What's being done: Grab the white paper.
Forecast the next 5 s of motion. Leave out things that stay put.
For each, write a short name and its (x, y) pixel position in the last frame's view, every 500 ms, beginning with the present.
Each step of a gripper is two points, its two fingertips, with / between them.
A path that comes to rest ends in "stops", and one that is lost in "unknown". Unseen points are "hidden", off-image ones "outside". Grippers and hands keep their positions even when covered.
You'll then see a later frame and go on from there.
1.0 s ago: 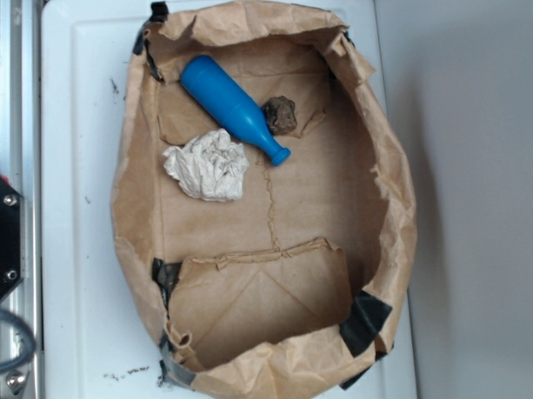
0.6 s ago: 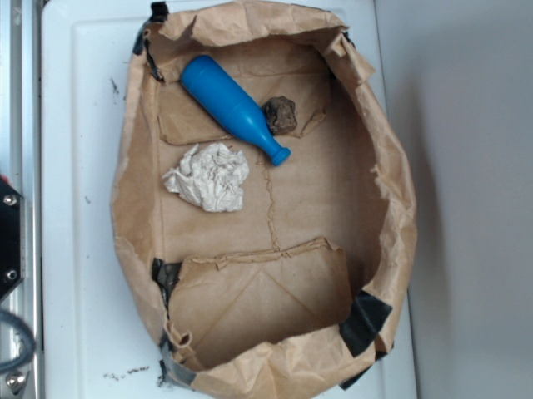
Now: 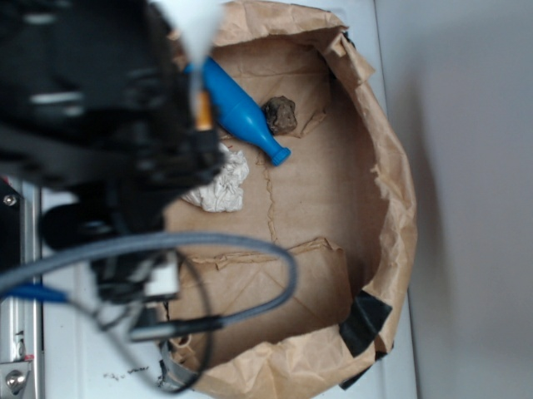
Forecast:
crumpled white paper: (207, 177) (207, 177) (207, 177) (206, 188) (200, 199) (199, 203) (199, 203) (199, 202) (199, 199) (210, 207) (223, 217)
robot's right gripper: (143, 156)/(145, 274) (223, 153)/(225, 246) (224, 148)/(226, 237) (217, 164)/(214, 232) (214, 168)/(212, 231) (204, 144)/(206, 181) (213, 108)/(217, 141) (215, 142)/(216, 217) (182, 194)/(179, 267) (183, 213)/(180, 268) (172, 235)/(171, 261)

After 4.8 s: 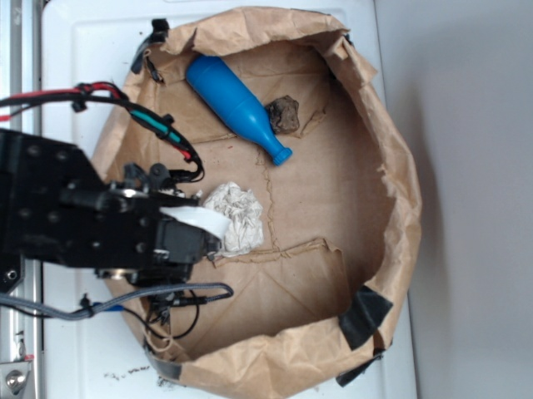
crumpled white paper: (224, 219) (221, 215) (219, 214) (219, 214) (219, 214) (219, 214) (219, 214) (219, 214) (229, 212) (244, 213) (251, 217)
robot's right gripper: (180, 227)/(178, 262) (159, 240)/(159, 262) (169, 206)/(170, 241) (229, 119)/(237, 195) (179, 168)/(175, 244) (178, 167)/(176, 242) (132, 179)/(128, 249) (126, 172)/(119, 249) (200, 172)/(197, 245) (252, 177)/(248, 233) (250, 182)/(246, 233)

